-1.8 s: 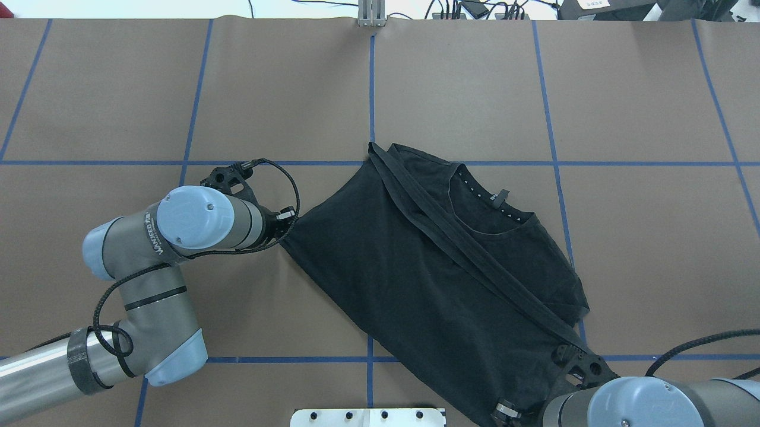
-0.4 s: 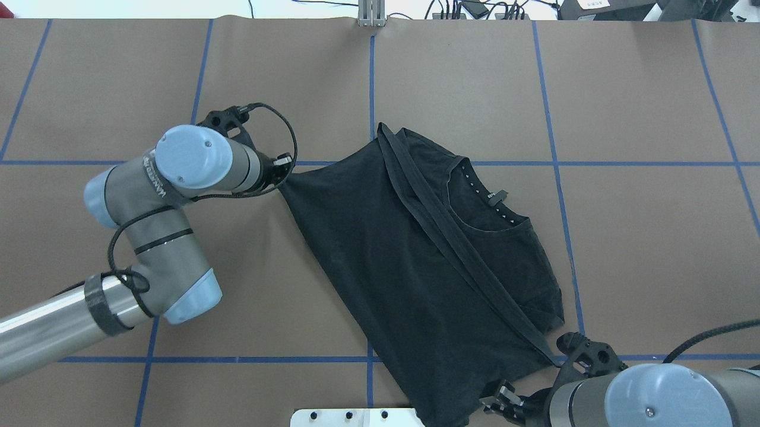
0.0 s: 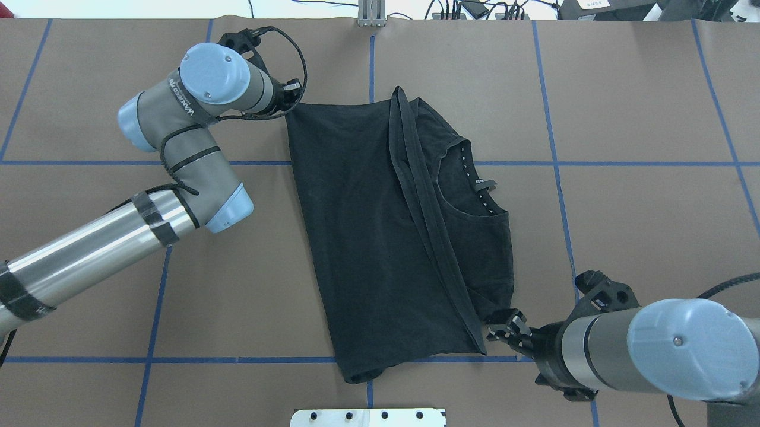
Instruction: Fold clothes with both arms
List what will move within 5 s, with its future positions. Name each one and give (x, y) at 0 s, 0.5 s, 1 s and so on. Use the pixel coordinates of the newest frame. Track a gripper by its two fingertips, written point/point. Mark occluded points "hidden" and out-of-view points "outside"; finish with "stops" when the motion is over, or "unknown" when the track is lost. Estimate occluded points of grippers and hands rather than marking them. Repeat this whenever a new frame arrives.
black t-shirt: (397, 230) (389, 211) (385, 204) (385, 204) (385, 204) (385, 204) (385, 204) (387, 210) (394, 224) stops
robot's left gripper: (286, 105)/(286, 105) (308, 66)/(308, 66) (296, 50)/(316, 43) (246, 78)/(282, 64) (227, 90)/(263, 77) stops
robot's right gripper: (493, 336)/(537, 376) (489, 286)/(528, 326) (465, 269)/(502, 306) (425, 292)/(471, 310) (414, 324)/(451, 317) (421, 330)/(442, 322) (431, 325)/(432, 325) (453, 341)/(454, 340) (457, 356)/(459, 356) (441, 339)/(481, 333) (441, 331)/(482, 324)

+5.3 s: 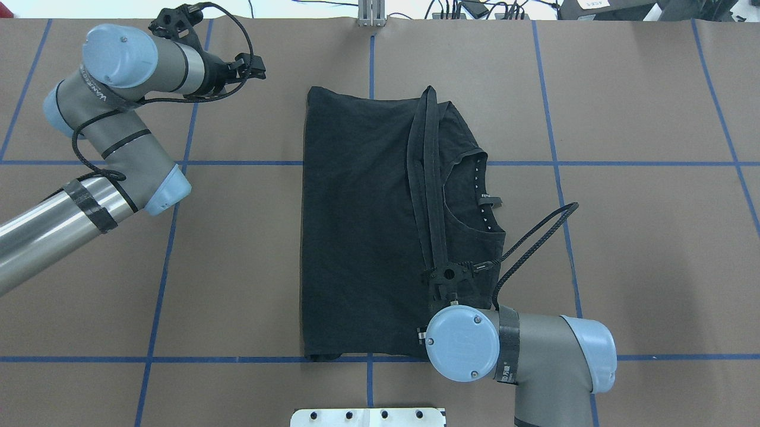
robot's right gripper: (441, 327)/(470, 322) (438, 320)/(463, 315) (452, 311)/(453, 310) (459, 312)/(460, 312) (466, 329)/(466, 329) (465, 322)/(496, 323) (457, 297)/(505, 297) (422, 272)/(467, 272) (431, 274)/(475, 272) (468, 282)/(513, 277) (494, 272)/(542, 265)

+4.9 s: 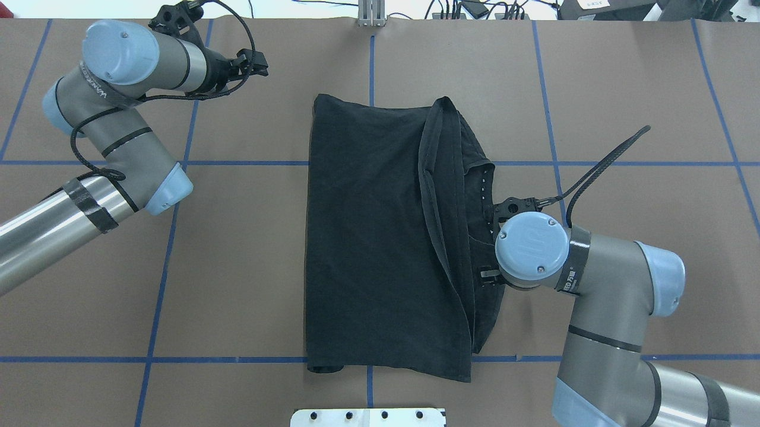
robot's right gripper: (496, 276)/(543, 268) (444, 231)/(489, 226) (418, 228)/(461, 222) (421, 237)/(464, 231) (439, 237)/(481, 230) (472, 238)/(515, 229) (471, 233)/(518, 233) (442, 256)/(480, 284) (454, 288)/(481, 328) (461, 309)/(485, 348) (461, 318)/(485, 353)

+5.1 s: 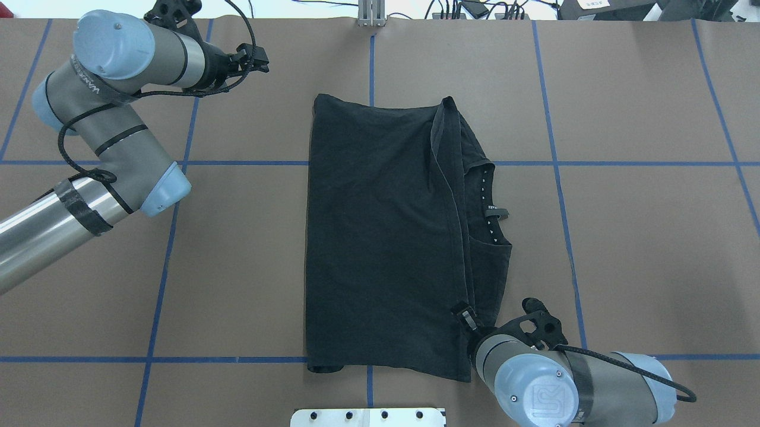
robot's left gripper: (228, 87)/(265, 69) (226, 88)/(263, 71) (226, 89)/(263, 71) (226, 88)/(263, 71) (226, 88)/(263, 71) (226, 88)/(263, 70) (220, 99)/(256, 77) (264, 186)/(295, 157) (286, 286)/(317, 259) (297, 349)/(326, 327) (304, 368)/(330, 350)
robot's right gripper: (462, 318)/(484, 352) (463, 318)/(484, 347) (465, 319)/(483, 345) (465, 318)/(483, 343) (469, 323)/(475, 331) (472, 327)/(472, 327) (480, 327)/(480, 328) stops

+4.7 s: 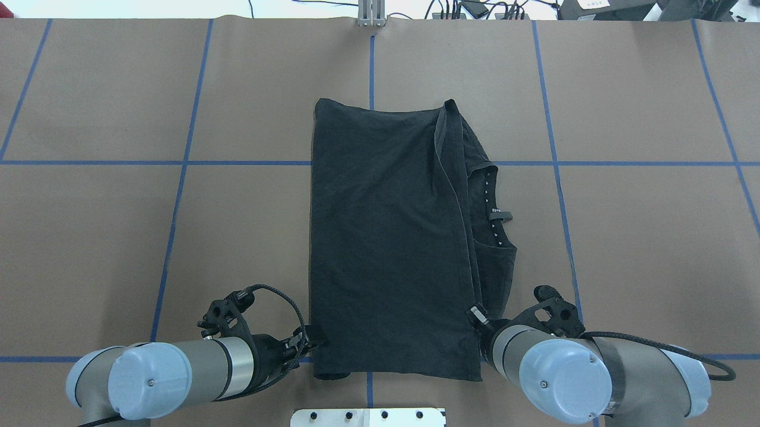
black t-shirt: (404, 242) (404, 242) (404, 242) (407, 244) (412, 229) (412, 197) (414, 185) (413, 178) stops
robot's left gripper: (299, 359)/(327, 339) (309, 369)/(330, 354) (319, 363)/(319, 363) (325, 361)/(325, 361) (318, 298)/(318, 298) (320, 205)/(320, 204) (319, 137)/(320, 137) (283, 91)/(302, 79) (271, 84)/(306, 61) (252, 89)/(290, 70) (207, 98)/(246, 85)
robot's right gripper: (480, 330)/(481, 331) (480, 330)/(481, 331) (480, 330)/(481, 331) (485, 331)/(485, 332) (507, 301)/(507, 301) (495, 220)/(495, 220) (475, 160)/(476, 160) (455, 99)/(465, 107) (443, 75)/(473, 104) (449, 105)/(483, 134) (419, 164)/(446, 180)

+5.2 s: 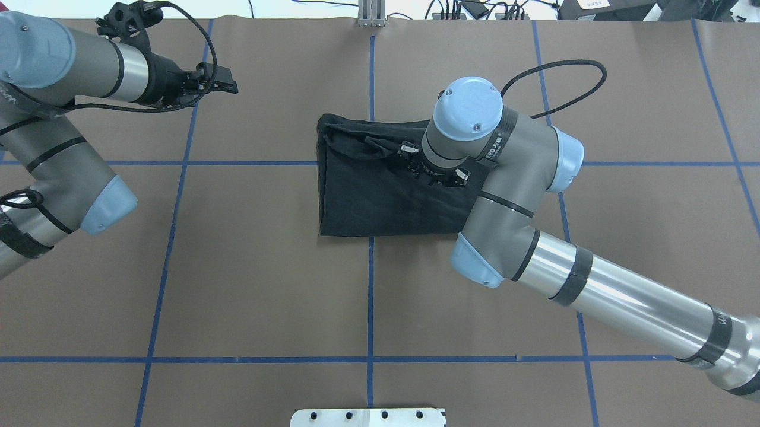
robot's left gripper: (196, 101)/(236, 89) (191, 103)/(230, 91) (187, 106)/(226, 93) (184, 109)/(223, 97) (183, 110)/(222, 98) (182, 111)/(221, 99) (180, 112)/(219, 101) (176, 115)/(215, 104) (174, 113)/(213, 102) (139, 101)/(179, 95) (26, 88)/(69, 97)
robot's right gripper: (417, 176)/(431, 182) (411, 167)/(411, 167) (399, 115)/(399, 115) (389, 69)/(389, 69) (365, 96)/(365, 96) (371, 159)/(371, 159) (364, 138)/(364, 138) (353, 99)/(353, 99) (356, 68)/(356, 68) (398, 52)/(398, 52) (551, 88)/(551, 88)

